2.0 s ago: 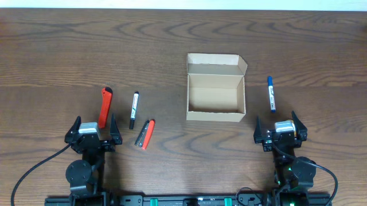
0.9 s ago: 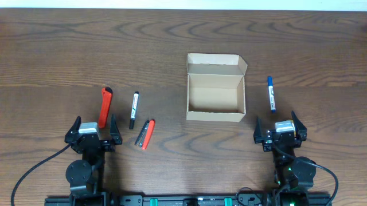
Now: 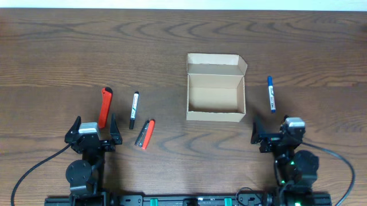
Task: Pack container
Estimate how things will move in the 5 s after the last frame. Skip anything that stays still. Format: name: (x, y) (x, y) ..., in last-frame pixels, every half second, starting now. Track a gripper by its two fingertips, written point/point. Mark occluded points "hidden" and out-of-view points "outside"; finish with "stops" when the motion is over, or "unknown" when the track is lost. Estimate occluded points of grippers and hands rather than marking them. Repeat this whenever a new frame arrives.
robot's right gripper: (256, 117)/(285, 116) (265, 112)/(297, 110) (276, 105)/(308, 107) (272, 95)/(295, 96) (259, 90)/(280, 85) (253, 109)/(274, 103) (262, 103)/(284, 100) (261, 105)/(283, 103) (261, 105)/(282, 104) (261, 106)/(281, 105) (270, 107)/(270, 107)

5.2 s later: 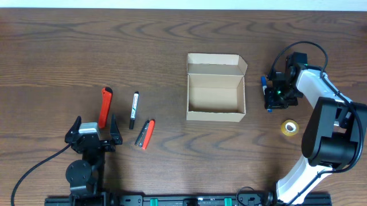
blue-capped white marker: (266, 94) (252, 94) (227, 92) (208, 90) (210, 91) (214, 95) (216, 94) (212, 102) (211, 106) (211, 104) (212, 103)
robot's right gripper: (269, 107)/(270, 107) (270, 91)/(270, 91) (243, 86)/(243, 86) (223, 93)/(223, 93) (224, 99)/(224, 99) (232, 98)/(232, 98) (230, 100)/(230, 100) (227, 110)/(227, 110) (224, 113)/(228, 100) (219, 96)/(232, 79) (245, 47)/(267, 37)

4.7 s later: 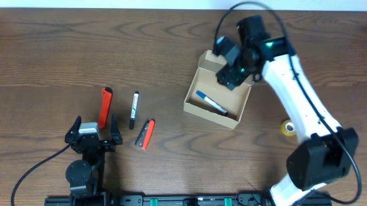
yellow tape roll: (290, 128) (290, 128) (290, 128) (290, 128) (290, 128) (290, 128) (290, 128) (291, 130) (289, 127) (268, 102) (245, 85)
robot's right gripper: (222, 79)/(237, 63) (267, 34)/(294, 28) (314, 86)/(331, 92) (296, 130)/(308, 137) (301, 125)/(313, 133) (296, 127)/(307, 135) (295, 127)/(307, 135) (297, 132)/(299, 134) (297, 130)/(297, 130) (282, 92)/(282, 92) (248, 77)/(248, 77)

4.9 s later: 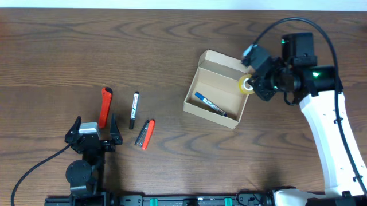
yellow tape roll: (247, 84) (237, 90) (222, 100) (217, 108) (215, 109) stops
robot's left gripper: (82, 117)/(113, 116) (82, 117)/(113, 116) (82, 117)/(113, 116) (82, 117)/(113, 116) (82, 117)/(113, 116) (82, 117)/(113, 116) (81, 117)/(113, 115) (76, 130)/(108, 125) (77, 110)/(109, 104) (81, 90)/(112, 86) (77, 70)/(96, 69)
robot's right gripper: (251, 79)/(251, 79) (238, 85)/(238, 85) (222, 94)/(222, 94) (217, 101)/(217, 101) (217, 102)/(218, 97) (218, 97)/(219, 90) (231, 84)/(255, 60) (288, 68)/(326, 63) (269, 94)/(298, 96) (299, 104)/(326, 118) (306, 102)/(333, 117)

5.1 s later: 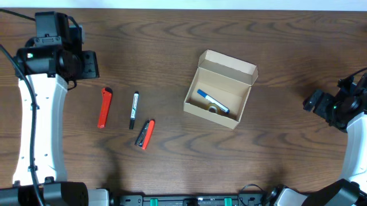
robot's left gripper: (75, 67)/(95, 66) (89, 98)/(110, 97) (96, 111)/(117, 110) (102, 120)/(121, 120) (104, 118)/(119, 117) (106, 115)/(113, 114) stops

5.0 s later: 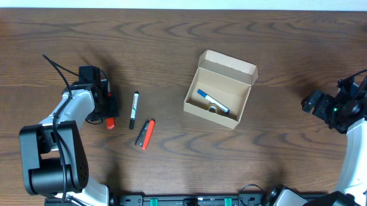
blue-capped white marker: (213, 101) (213, 101) (213, 101) (213, 101) (213, 101) (213, 101) (213, 101) (213, 102) (211, 105) (209, 108) (209, 109)
yellow tape roll: (213, 109) (213, 109) (213, 109) (213, 109) (213, 109) (213, 109) hidden hidden hidden (209, 117) (209, 117)
red utility knife: (109, 108) (120, 86) (132, 64) hidden hidden hidden hidden (212, 100) (211, 99) stops
open cardboard box: (220, 89) (220, 89) (220, 89) (220, 89) (220, 89) (220, 89) (220, 89) (219, 91) (217, 93) (216, 94) (215, 95)
robot's left gripper: (104, 114)/(115, 112) (109, 115)/(110, 115) (122, 65)/(124, 65) (198, 90)/(199, 92) (206, 81)/(206, 84) (212, 83)/(212, 85) (217, 99)/(216, 102) (214, 95)/(214, 111) (212, 92)/(213, 114) (193, 53)/(208, 75) (111, 52)/(137, 59)

